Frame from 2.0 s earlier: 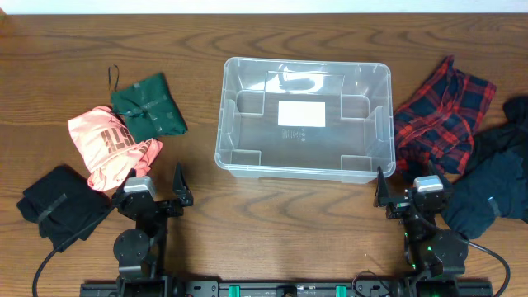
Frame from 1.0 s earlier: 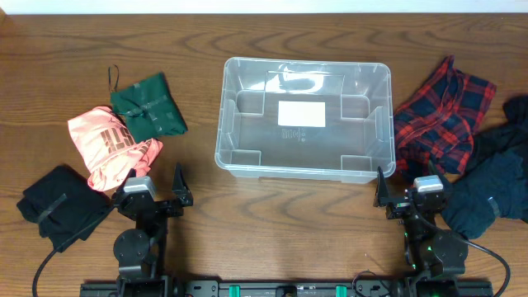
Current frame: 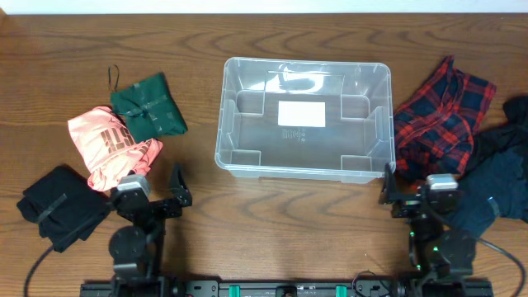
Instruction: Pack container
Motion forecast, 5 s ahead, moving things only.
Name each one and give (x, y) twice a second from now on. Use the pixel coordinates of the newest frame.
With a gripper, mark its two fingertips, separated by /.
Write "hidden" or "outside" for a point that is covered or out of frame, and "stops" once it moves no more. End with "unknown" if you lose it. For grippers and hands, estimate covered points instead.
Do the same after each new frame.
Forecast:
red plaid shirt: (441, 121) (441, 121) (441, 121) (441, 121) (437, 112) (428, 90) (400, 71) (343, 79) (317, 117) (308, 126) (307, 125)
robot's left gripper: (133, 172)/(174, 164) (122, 150)/(166, 137) stops
robot's right gripper: (393, 162)/(441, 163) (428, 125)/(480, 133) (479, 89)/(526, 102) (450, 112)/(483, 125) (456, 117)/(457, 117) (497, 72)/(499, 73) (410, 53)/(412, 53) (349, 72)/(350, 71) (317, 112)/(318, 110) (303, 127)/(314, 91) (407, 60)/(460, 49)

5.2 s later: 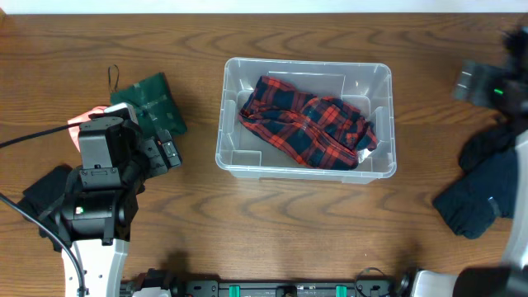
large black garment: (505, 144) (505, 144) (505, 144) (505, 144) (503, 141) (500, 137) (491, 111) (447, 68) (313, 89) (304, 118) (304, 120)
folded navy garment: (483, 193) (483, 193) (483, 193) (483, 193) (482, 192) (479, 189) (473, 182) (467, 176) stops
robot's right gripper: (476, 85)/(525, 101) outside outside outside outside outside outside (450, 42)/(452, 41) (326, 103)/(326, 101) (319, 99)/(336, 59) (315, 72)/(319, 68)

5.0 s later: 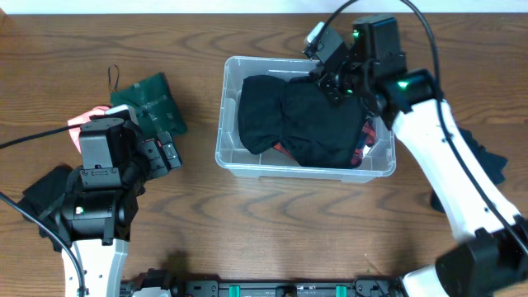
folded navy garment: (467, 176) (467, 176) (467, 176) (467, 176) (467, 176) (465, 161) (440, 118) (301, 116) (290, 140) stops
robot's right gripper: (315, 72)/(319, 68) (322, 106)/(327, 103) (393, 63)/(443, 63) (480, 156)/(516, 185) (469, 177)/(494, 210) (465, 179)/(465, 179) (470, 84)/(470, 85) (316, 123)/(316, 122) (295, 161)/(298, 142) (295, 109)/(318, 71) (325, 136)/(342, 121)

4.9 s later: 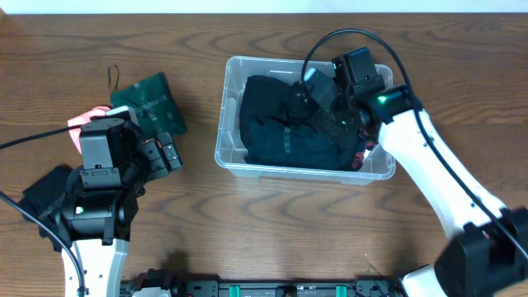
robot's left gripper: (126, 155)/(169, 141) (126, 156)/(170, 142) (126, 156)/(170, 142) (126, 156)/(170, 142) (126, 156)/(170, 142) (126, 156)/(170, 142) (126, 155)/(169, 141) (128, 153)/(170, 139) (104, 114)/(138, 93) (130, 132)/(158, 112) (136, 128)/(159, 112)
robot's right gripper: (318, 124)/(334, 105) (322, 153)/(334, 141) (323, 143)/(338, 131) (323, 148)/(341, 138) (319, 110)/(347, 93) (299, 152)/(300, 151) (301, 136)/(315, 126) (352, 107)/(394, 95) (355, 120)/(395, 110) stops

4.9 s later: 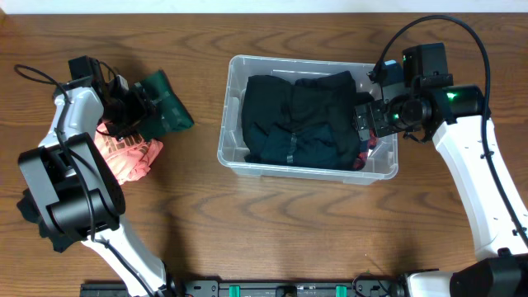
folded green garment: (158, 106) (158, 106) (185, 110) (252, 119) (318, 128) (358, 134) stops
pink printed shirt: (113, 148) (113, 148) (113, 148) (113, 148) (113, 148) (113, 148) (113, 148) (113, 148) (113, 148) (116, 148) (126, 143)
robot's left gripper: (137, 128)/(158, 113) (136, 128)/(160, 109) (149, 116)/(151, 115) (156, 76)/(158, 75) (294, 106)/(296, 107) (353, 136)/(355, 137) (341, 130)/(359, 135) (249, 92)/(290, 95) (66, 135)/(98, 105) (83, 168)/(107, 139) (112, 144)/(113, 142)
robot's right gripper: (355, 122)/(395, 112) (355, 123)/(395, 112) (362, 121)/(404, 113) (423, 110)/(478, 114) (435, 112)/(489, 121) (434, 111)/(487, 121) stops

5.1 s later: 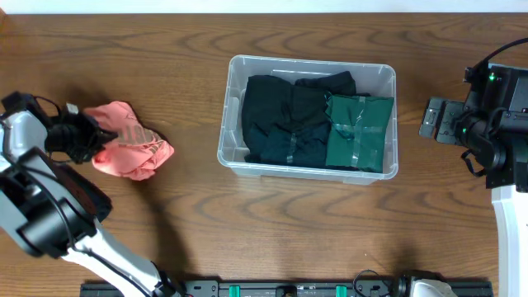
pink printed shirt: (128, 141) (209, 100) (298, 105) (301, 116) (295, 116) stops
small folded black garment: (64, 207) (64, 207) (64, 207) (64, 207) (64, 207) (64, 207) (64, 207) (66, 200) (79, 187) (95, 172) (106, 161)
robot's left gripper: (114, 137)/(115, 136) (185, 85)/(186, 84) (299, 107)/(301, 107) (267, 105)/(303, 112) (119, 78)/(173, 71) (26, 183)/(55, 145) (20, 246)/(35, 206) (37, 232)/(54, 195) (55, 208)/(71, 174) (79, 182)/(80, 179) (107, 136)/(107, 133)

